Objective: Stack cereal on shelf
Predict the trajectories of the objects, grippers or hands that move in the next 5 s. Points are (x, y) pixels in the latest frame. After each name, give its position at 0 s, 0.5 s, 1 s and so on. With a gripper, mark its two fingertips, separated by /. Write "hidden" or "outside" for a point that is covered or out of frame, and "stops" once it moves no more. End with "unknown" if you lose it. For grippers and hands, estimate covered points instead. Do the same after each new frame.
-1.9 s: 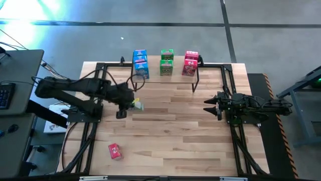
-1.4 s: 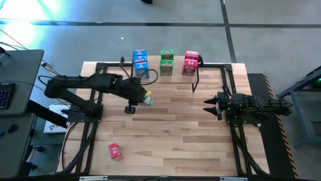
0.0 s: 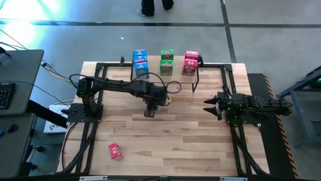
robot's left gripper: (156, 104)/(155, 108) (157, 104)/(156, 109) (157, 102)/(156, 110) (156, 96)/(155, 105) (150, 89)/(152, 98) (145, 85)/(149, 93) (144, 86)/(149, 93) (140, 84)/(144, 90) (136, 81)/(139, 88) (133, 79)/(135, 87) (130, 77)/(132, 86)
robot's right gripper: (203, 109)/(204, 103) (203, 109)/(204, 103) (203, 109)/(204, 103) (203, 109)/(204, 103) (203, 109)/(204, 103) (203, 109)/(204, 103) (203, 109)/(203, 102) (205, 103)/(204, 97) (212, 95)/(209, 89) (224, 83)/(218, 76) (198, 85)/(197, 76)

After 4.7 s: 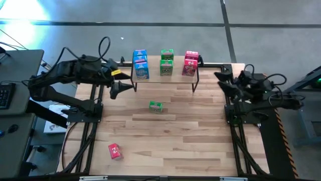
green cereal box: (156, 107) (156, 107) (156, 107) (156, 107) (156, 107) (156, 107) (156, 107) (155, 107) (152, 105) (151, 95) (155, 85)
robot's right gripper: (218, 82)/(214, 74) (186, 88)/(187, 79) (165, 97)/(167, 87) (157, 106)/(160, 97) (156, 110)/(158, 101) (157, 110)/(159, 101) (157, 110)/(159, 102) (157, 109)/(158, 104) (154, 107)/(155, 103) (154, 98)/(155, 93) (158, 87)/(159, 82)

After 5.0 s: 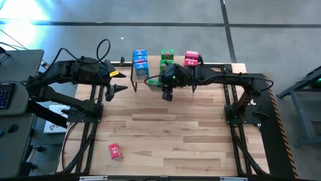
green cereal box: (155, 85) (165, 76) (167, 79) (167, 77) (167, 76) (166, 75) (166, 73) stops
robot's right gripper: (158, 87)/(159, 82) (168, 77)/(169, 72) (170, 78)/(170, 73) (170, 75)/(170, 70) (170, 74)/(170, 70) (169, 73)/(169, 69) (169, 73)/(169, 68) (169, 72)/(169, 67) (169, 72)/(169, 65) (170, 70)/(170, 63) (174, 64)/(175, 57)

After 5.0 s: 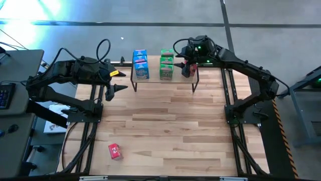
robot's left gripper: (126, 76)/(128, 87) (126, 76)/(128, 87) (126, 76)/(128, 86) (125, 88)/(128, 92) (121, 100)/(126, 101) (109, 108)/(117, 108) (105, 123)/(115, 123) (99, 138)/(109, 138) (101, 146)/(112, 146) (106, 149)/(117, 149) (108, 151)/(119, 151)
robot's right gripper: (173, 65)/(175, 58) (175, 63)/(178, 56) (172, 72)/(175, 65) (174, 75)/(177, 68) (179, 80)/(182, 73) stops

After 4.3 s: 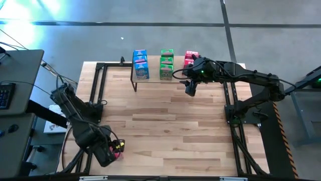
pink cereal box: (115, 152) hidden hidden hidden hidden hidden hidden hidden hidden hidden (160, 110)
robot's left gripper: (104, 148)/(115, 148) (108, 151)/(119, 150) (108, 153)/(119, 152) (108, 152)/(119, 151) (108, 153)/(119, 152) (110, 154)/(119, 153) (113, 153)/(118, 153) (125, 147)/(129, 149) (133, 134)/(137, 138) (144, 118)/(146, 123) (150, 106)/(151, 112)
robot's right gripper: (180, 81)/(182, 74) (180, 81)/(182, 74) (180, 82)/(182, 74) (180, 83)/(182, 75) (180, 83)/(181, 75) (180, 83)/(181, 75) (180, 83)/(181, 75) (180, 83)/(181, 75) (181, 90)/(181, 82) (182, 93)/(182, 85) (179, 100)/(178, 91)

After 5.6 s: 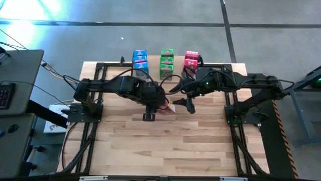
pink cereal box: (167, 108) (169, 106) (170, 105) (171, 104) (170, 103) (170, 102) (171, 99) (175, 90) (191, 75) (208, 71) (208, 73)
robot's left gripper: (159, 102)/(158, 108) (162, 100)/(162, 106) (166, 99)/(165, 105) (166, 98)/(165, 104) (166, 98)/(166, 104) (168, 96)/(167, 104) (162, 91)/(162, 99) (156, 82)/(157, 91) (152, 73)/(154, 83) stops
robot's right gripper: (171, 103)/(170, 93) (168, 105)/(167, 95) (169, 104)/(170, 94) (169, 102)/(170, 95) (169, 101)/(170, 96) (169, 101)/(170, 95) (169, 98)/(170, 93) (173, 93)/(174, 87) (190, 77)/(191, 71) (209, 72)/(210, 66) (209, 73)/(210, 67)

